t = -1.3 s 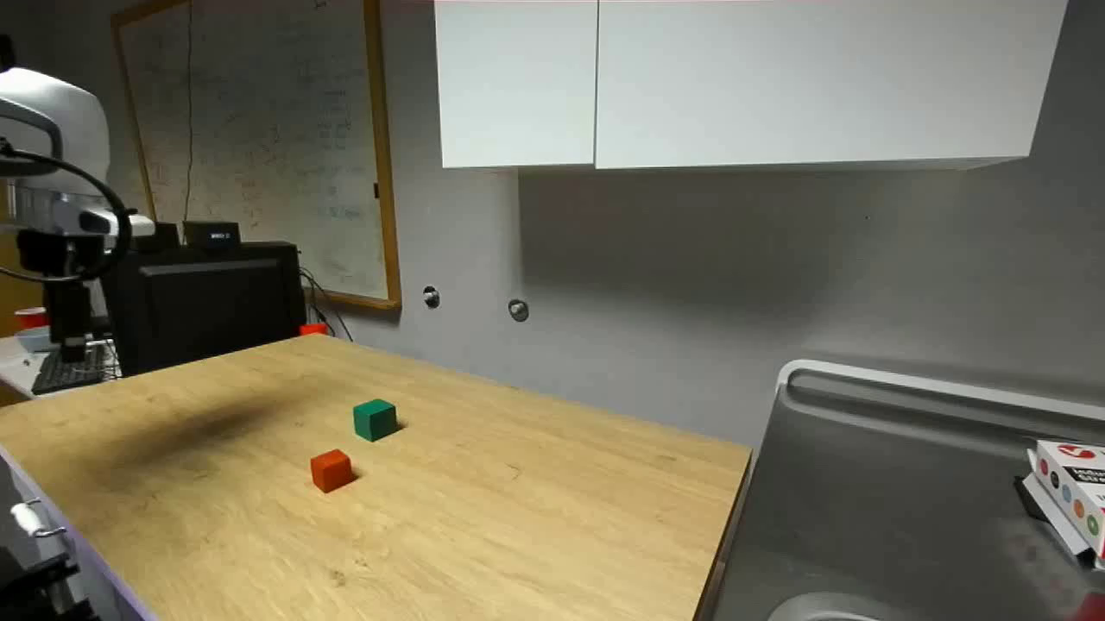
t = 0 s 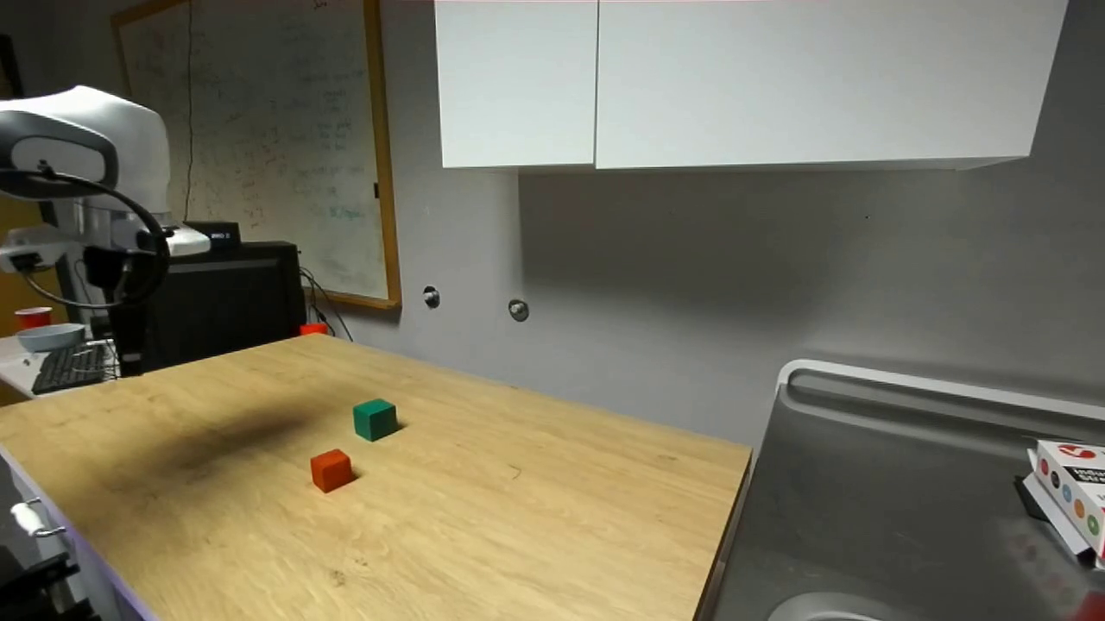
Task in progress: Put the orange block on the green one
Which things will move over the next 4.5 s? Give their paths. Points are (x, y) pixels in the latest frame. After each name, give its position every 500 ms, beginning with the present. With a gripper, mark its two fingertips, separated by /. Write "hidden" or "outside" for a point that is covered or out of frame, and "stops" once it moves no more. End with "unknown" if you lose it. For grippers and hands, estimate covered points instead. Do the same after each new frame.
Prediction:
orange block: (331, 471) (331, 471) (331, 471) (331, 471) (331, 471) (331, 468) (335, 461) (342, 438) (355, 392) (363, 376)
gripper: (129, 373)/(125, 349) (204, 404)/(213, 367) (251, 439)/(273, 394) (286, 472)/(312, 427) (324, 476)/(349, 434) (324, 482)/(346, 447) (326, 478)/(339, 459) (334, 457)/(344, 440) (348, 404)/(356, 391) (358, 384)/(363, 373)

